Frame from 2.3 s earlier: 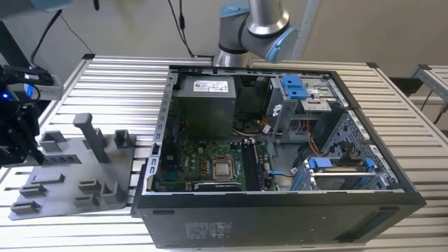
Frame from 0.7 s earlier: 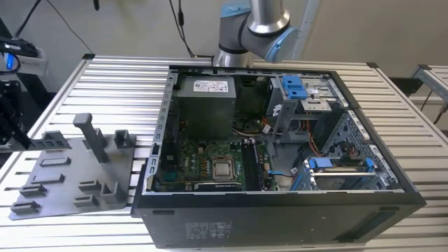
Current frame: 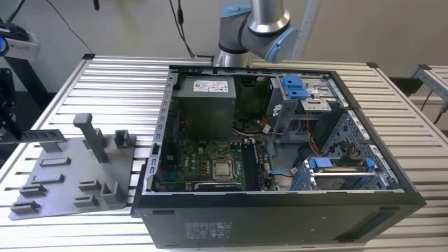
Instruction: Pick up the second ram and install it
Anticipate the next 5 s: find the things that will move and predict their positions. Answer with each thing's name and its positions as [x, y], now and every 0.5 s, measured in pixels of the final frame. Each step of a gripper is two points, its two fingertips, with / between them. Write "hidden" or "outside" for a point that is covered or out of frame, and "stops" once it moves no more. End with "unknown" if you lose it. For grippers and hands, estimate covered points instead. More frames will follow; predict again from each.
RAM stick with white label: [18, 137] [12, 130] [8, 125] [5, 122] [6, 121] [10, 121] [14, 121] [17, 121] [22, 121] [31, 121] [40, 121]
gripper: [17, 139]/[16, 141] [11, 134]/[10, 136] [5, 129]/[4, 131] [2, 127]/[1, 129] [2, 126]/[1, 128] [7, 126]/[5, 128] [9, 126]/[8, 128] [11, 126]/[10, 128] [19, 125]/[18, 127] [27, 125]/[26, 127] [38, 124]/[37, 126]

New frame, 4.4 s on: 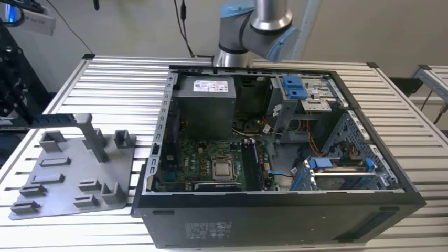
RAM stick with white label: [29, 121] [38, 121] [49, 121] [62, 121] [73, 121] [84, 121] [95, 121] [107, 121] [119, 121] [131, 121] [143, 122]
gripper: [26, 125]/[25, 127] [35, 124]/[34, 127] [48, 124]/[47, 126] [59, 123]/[58, 125] [70, 122]/[69, 125] [81, 122]/[81, 124] [93, 121]/[93, 123] [106, 121]/[106, 123] [119, 120]/[119, 122] [132, 119]/[132, 121] [143, 119]/[143, 121]

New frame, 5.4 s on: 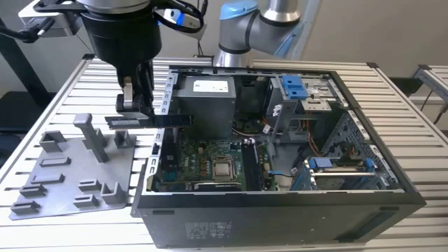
RAM stick with white label: [150, 122] [156, 122] [163, 122] [170, 122] [177, 122] [185, 121] [193, 121] [202, 121] [217, 121] [231, 121] [243, 121]
gripper: [149, 118]/[148, 120] [155, 118]/[155, 120] [162, 118]/[162, 120] [170, 117]/[170, 119] [175, 117]/[175, 119] [179, 117]/[179, 119] [189, 116]/[189, 118] [202, 115]/[202, 117] [217, 114]/[217, 116] [231, 113]/[232, 115] [245, 112]/[246, 114]

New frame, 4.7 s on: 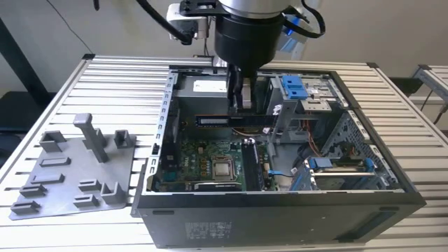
RAM stick with white label: [237, 121] [247, 121] [257, 121] [268, 121] [278, 120] [279, 119] [278, 117] [277, 115] [275, 110] [272, 105] [271, 101]
gripper: [237, 113]/[237, 115] [250, 112]/[251, 114] [264, 111]/[264, 113] [276, 110]/[277, 112] [281, 110]/[282, 112] [281, 110]/[282, 112] [281, 108]/[281, 110] [278, 103]/[279, 105] [276, 98]/[276, 99] [274, 92]/[274, 94] [272, 88]/[273, 90]

